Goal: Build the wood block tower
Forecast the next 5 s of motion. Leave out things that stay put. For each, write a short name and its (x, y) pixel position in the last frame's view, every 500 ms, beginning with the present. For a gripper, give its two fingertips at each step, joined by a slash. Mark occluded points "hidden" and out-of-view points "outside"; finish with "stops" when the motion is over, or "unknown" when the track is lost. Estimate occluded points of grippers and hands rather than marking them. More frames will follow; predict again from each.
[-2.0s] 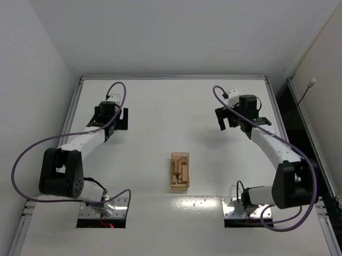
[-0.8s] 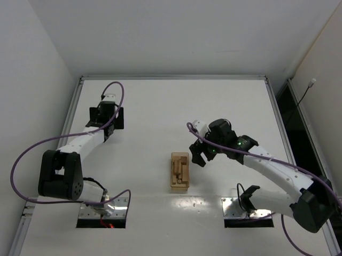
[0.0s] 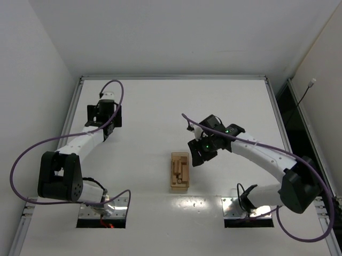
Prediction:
translucent amber box: (180, 171) (180, 171) (180, 171) (183, 168) (190, 160) (187, 129) (180, 122) (179, 124) (179, 123) (176, 121) (171, 118)
long wood block: (177, 167) (177, 167) (177, 167) (180, 166) (187, 165) (186, 136) hidden (185, 130) (186, 129) (183, 126) (178, 122)
long wood block: (184, 173) (184, 173) (184, 173) (187, 170) (194, 162) (192, 133) hidden (185, 125) (186, 124) (183, 122) (178, 118)
notched wood block: (183, 161) (183, 161) (183, 161) (184, 158) (185, 152) (182, 123) hidden hidden (175, 123) (171, 122) (166, 119)
robot's left gripper: (96, 120)/(114, 120) (95, 123)/(113, 122) (94, 124)/(113, 123) (94, 126)/(112, 125) (94, 126)/(112, 125) (94, 125)/(112, 124) (82, 124)/(100, 120) (79, 122)/(98, 118) stops
robot's right gripper: (193, 166)/(199, 162) (189, 161)/(195, 158) (188, 165)/(193, 163) (187, 163)/(189, 163) (192, 153)/(192, 153) (189, 114)/(189, 114) (181, 109)/(181, 109) (173, 117)/(173, 117) (171, 118)/(171, 118) (165, 120)/(165, 120) (160, 120)/(160, 120)

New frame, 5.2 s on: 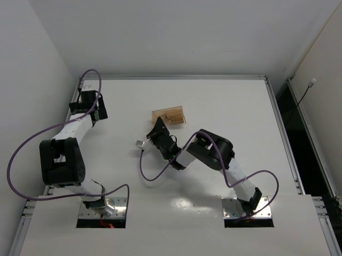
translucent amber box: (169, 116) (166, 109) (169, 110) (172, 115) (174, 115) (175, 114) (175, 109) (176, 103) (192, 87) (215, 84) (232, 101)
long wood block: (176, 119) (172, 118) (175, 129) (181, 139) (182, 139) (182, 141) (184, 136) stops
long wood block: (175, 116) (172, 109) (173, 110) (176, 114) (178, 115) (177, 124) hidden (174, 137) stops
long wood block: hidden hidden hidden hidden hidden hidden (181, 131) (192, 124) (197, 121) stops
notched wood block: (164, 118) (162, 111) (163, 109) hidden hidden hidden hidden hidden hidden (164, 134) (164, 134)
tiny wood piece: hidden hidden hidden (177, 117) hidden hidden hidden hidden hidden (167, 143) (167, 143)
robot's left gripper: (82, 120)/(100, 116) (82, 118)/(100, 114) (81, 114)/(100, 110) (82, 114)/(100, 110) (82, 114)/(100, 110) (83, 115)/(101, 110) (84, 114)/(102, 110) (86, 113)/(104, 109) (88, 113)/(106, 109) (92, 112)/(110, 109) (97, 110)/(114, 107)
robot's right gripper: (158, 118)/(158, 118) (157, 114)/(157, 114) (159, 115)/(159, 115) (160, 112)/(160, 112) (164, 117)/(164, 117) (166, 118)/(166, 118) (165, 109)/(165, 109) (167, 114)/(167, 114) (183, 74)/(183, 74) (217, 74)/(217, 74) (238, 92)/(238, 92)

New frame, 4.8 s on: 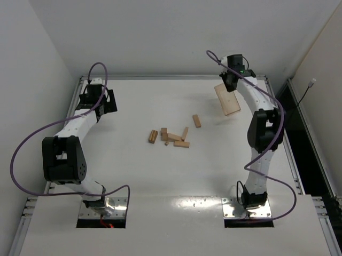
translucent amber box: (228, 99) (240, 103) (249, 101) stops
robot's left gripper: (95, 110)/(113, 107) (99, 111)/(117, 108) (101, 108)/(118, 106) (101, 109)/(118, 107) (99, 112)/(117, 110) (105, 112)/(123, 111) (105, 113)/(124, 113) (104, 114)/(122, 115) stops
robot's right gripper: (231, 88)/(231, 88) (244, 94)/(244, 94) (253, 91)/(253, 91) (248, 93)/(255, 93) (224, 94)/(231, 90) (201, 117)/(208, 114) (188, 129)/(193, 128) (182, 134)/(187, 132) (185, 135)/(189, 134) (181, 134)/(186, 133) (180, 134)/(184, 132)

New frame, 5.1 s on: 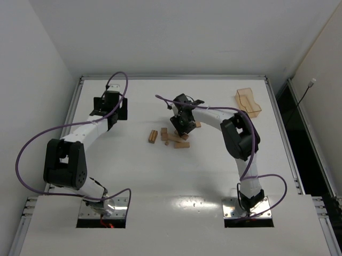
long wood block: (182, 134) (184, 132) (190, 123) (197, 113) (198, 117) (198, 120) stops
robot's right gripper: (181, 136)/(185, 134) (183, 136)/(185, 135) (191, 121)/(193, 120) (195, 117)/(197, 116) (197, 120)/(199, 120) (197, 124)/(199, 124) (197, 123)/(200, 123) (196, 122)/(199, 121) (195, 122)/(200, 122) (193, 125)/(205, 123) (192, 112)/(198, 104)

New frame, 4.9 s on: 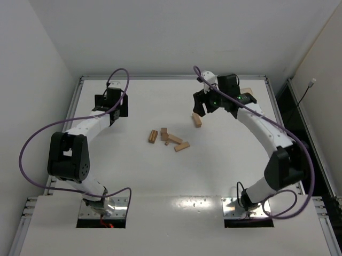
long wood block: (175, 139) (175, 139) (175, 139) (175, 139) (175, 139) (175, 138) (176, 137) (185, 127) (188, 137) (185, 142) (186, 145)
robot's right gripper: (194, 111)/(202, 104) (181, 136)/(184, 126) (175, 141)/(178, 131) (174, 141)/(177, 133) (174, 139)/(176, 133) (173, 139)/(176, 132) (173, 138)/(174, 137) (181, 128)/(182, 125) (186, 139)/(186, 136) (183, 144)/(182, 142) (184, 149)/(183, 146)

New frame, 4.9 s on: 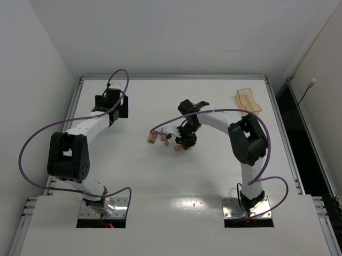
long wood block: (186, 145) (184, 145) (183, 145) (182, 145) (182, 146) (180, 146) (179, 139) (177, 126) (183, 130) (183, 131) (182, 134)
long wood block: (182, 147) (182, 147) (182, 147) (182, 147) (182, 147) (181, 147) (180, 142) (178, 137) (179, 138) stops
robot's right gripper: (184, 148)/(183, 146) (182, 149)/(182, 147) (181, 147)/(180, 145) (180, 149)/(179, 146) (181, 150)/(179, 146) (180, 151)/(178, 146) (179, 150)/(178, 148) (174, 131)/(174, 128) (177, 129)/(178, 127) (178, 134)/(179, 131) (175, 137)/(177, 134)

